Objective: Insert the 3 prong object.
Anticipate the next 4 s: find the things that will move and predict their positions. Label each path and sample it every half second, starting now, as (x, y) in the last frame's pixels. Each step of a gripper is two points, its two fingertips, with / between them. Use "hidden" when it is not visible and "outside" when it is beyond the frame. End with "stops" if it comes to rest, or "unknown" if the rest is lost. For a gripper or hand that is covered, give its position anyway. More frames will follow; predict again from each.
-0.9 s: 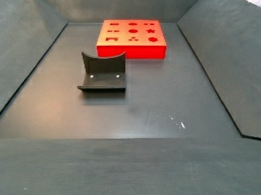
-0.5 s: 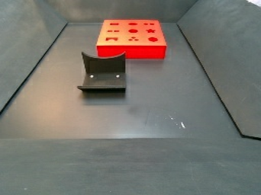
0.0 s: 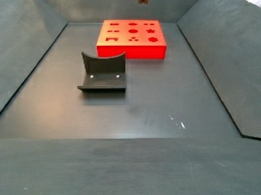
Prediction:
brown three-prong peg: (143, 0) (138, 2) (136, 10) (134, 16) (133, 21) (135, 25) (136, 31) (136, 36) (136, 38)
robot gripper: outside outside (127, 10)/(144, 10) (126, 13)/(143, 13) (125, 18)/(141, 18) (127, 23)/(143, 23) (129, 28)/(144, 29) (129, 33)/(144, 34) (129, 35)/(144, 36)

